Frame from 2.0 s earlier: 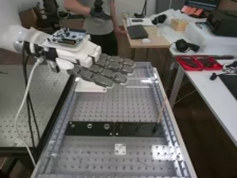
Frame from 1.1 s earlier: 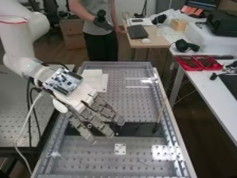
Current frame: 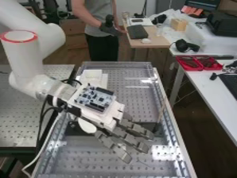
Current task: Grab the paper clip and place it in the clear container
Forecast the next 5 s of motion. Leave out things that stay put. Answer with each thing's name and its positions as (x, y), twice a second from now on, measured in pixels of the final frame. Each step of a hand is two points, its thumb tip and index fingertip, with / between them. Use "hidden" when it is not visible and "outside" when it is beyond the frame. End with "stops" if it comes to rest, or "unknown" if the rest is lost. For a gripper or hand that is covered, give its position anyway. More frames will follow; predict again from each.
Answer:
white and grey five-fingered robot hand: (121, 122)/(133, 128) (124, 124)/(136, 129) (126, 127)/(138, 132) (126, 131)/(138, 136) (127, 134)/(138, 138) (126, 138)/(137, 142) (126, 140)/(137, 143) (127, 141)/(137, 144) (127, 140)/(137, 144) (127, 138)/(137, 141) (126, 138)/(136, 141)
human hand in black glove on the left: (118, 30)/(122, 34) (120, 32)/(125, 35) (120, 33)/(125, 36) (120, 35)/(124, 38) (120, 36)/(124, 40) stops

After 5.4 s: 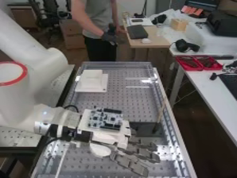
white and grey five-fingered robot hand: (125, 138)/(135, 141) (124, 141)/(131, 144) (125, 143)/(132, 146) (127, 140)/(134, 142) (127, 101)/(135, 102) (128, 62)/(136, 61) (133, 61)/(141, 60) (136, 67)/(143, 67) (135, 67)/(142, 67) (133, 59)/(140, 58) (125, 52)/(134, 51)
human hand in black glove on the left: (119, 38)/(124, 42) (119, 40)/(124, 43) (120, 40)/(125, 44) (120, 37)/(125, 40) (121, 27)/(125, 29) (121, 17)/(126, 17) (123, 19)/(128, 20) (123, 23)/(128, 24) (122, 21)/(127, 23) (119, 11)/(124, 13) (116, 6)/(121, 7)
bare human hand on the right: (123, 28)/(126, 33) (123, 28)/(126, 33) (123, 28)/(126, 33) (123, 28)/(126, 33) (123, 28)/(126, 33) (123, 28)/(126, 33) (123, 28)/(127, 33) (124, 28)/(127, 32) (126, 28)/(129, 32) (130, 28)/(135, 31) (132, 27)/(137, 30)

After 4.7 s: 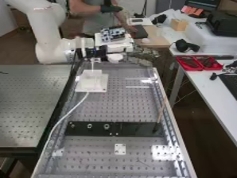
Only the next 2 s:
white and grey five-fingered robot hand: (131, 56)/(139, 55) (121, 49)/(130, 48) (111, 43)/(122, 41) (108, 42)/(120, 40) (106, 41)/(121, 39)
human hand in black glove on the left: (118, 7)/(123, 9) (115, 6)/(120, 6) (112, 4)/(117, 4) (111, 3)/(116, 3) (110, 3)/(115, 3)
bare human hand on the right: (132, 28)/(137, 31) (131, 26)/(137, 29) (130, 25)/(136, 27) (125, 26)/(129, 29) outside

